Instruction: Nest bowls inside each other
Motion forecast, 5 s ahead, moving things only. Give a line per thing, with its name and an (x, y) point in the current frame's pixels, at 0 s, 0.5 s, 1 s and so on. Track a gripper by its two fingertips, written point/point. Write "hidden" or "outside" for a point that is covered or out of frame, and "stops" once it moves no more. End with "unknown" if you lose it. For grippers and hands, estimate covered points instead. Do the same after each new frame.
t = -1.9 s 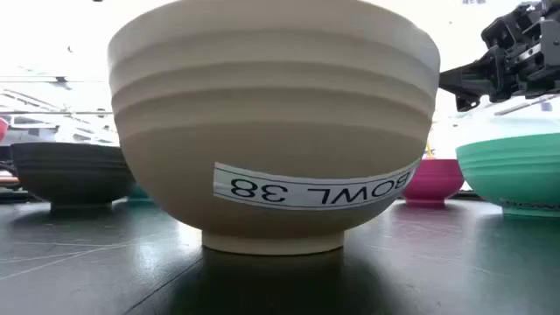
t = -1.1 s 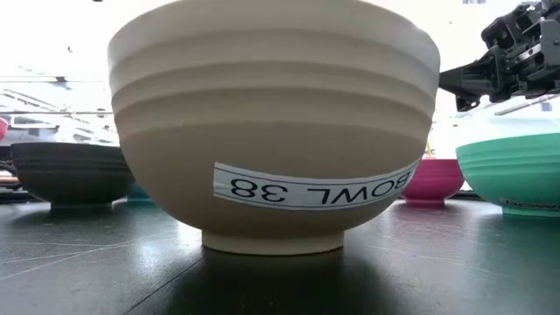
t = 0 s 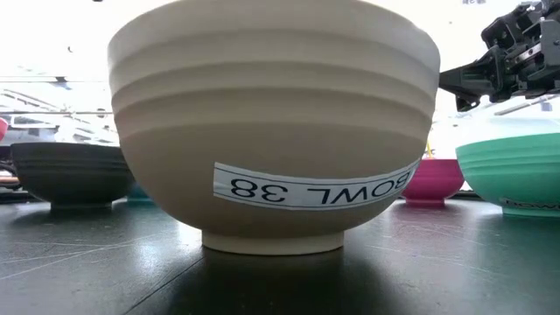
right gripper: (432, 82)/(428, 78) (432, 82)/(428, 78) (432, 82)/(428, 78) (432, 82)/(428, 78) (432, 82)/(428, 78) (432, 82)/(428, 78) (432, 82)/(428, 78) (432, 81)/(428, 77) (432, 75)/(428, 71) (432, 65)/(429, 60) (432, 65)/(429, 60)

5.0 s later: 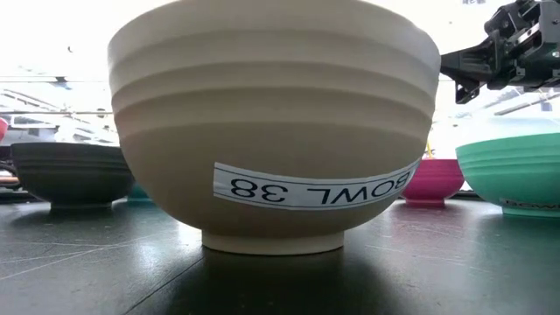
right gripper: (432, 65)/(429, 60) (434, 39)/(433, 35) (435, 34)/(434, 29) (435, 31)/(434, 27) (433, 53)/(431, 48) (421, 77)/(416, 73) (415, 94)/(409, 89) (444, 121)/(432, 116) (431, 117)/(412, 113) (427, 132)/(402, 128) (426, 143)/(398, 139)

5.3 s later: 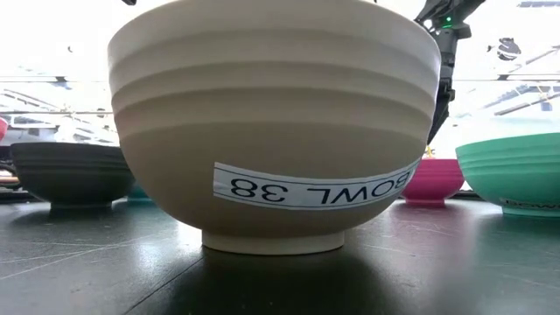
magenta bowl: (425, 181) (425, 181) (425, 181) (425, 181) (422, 177) (417, 170) (414, 166) hidden hidden hidden hidden
right gripper: (424, 148)/(397, 144) (422, 159)/(397, 156) (419, 167)/(399, 165) (415, 170)/(405, 169) (410, 165)/(405, 164) (404, 156)/(398, 155) (389, 134)/(383, 133) (361, 88)/(356, 87) (333, 41)/(328, 40) (315, 18)/(310, 17) outside

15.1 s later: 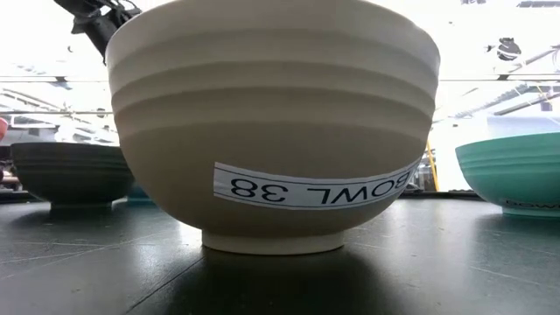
left gripper: (144, 116)/(164, 108) (144, 131)/(166, 124) (144, 146)/(168, 140) (147, 158)/(168, 153) (153, 165)/(166, 162) (163, 165)/(168, 164) (184, 136)/(189, 135) (206, 108)/(211, 107) (222, 80)/(227, 79) (234, 54)/(240, 53) (247, 27)/(252, 26)

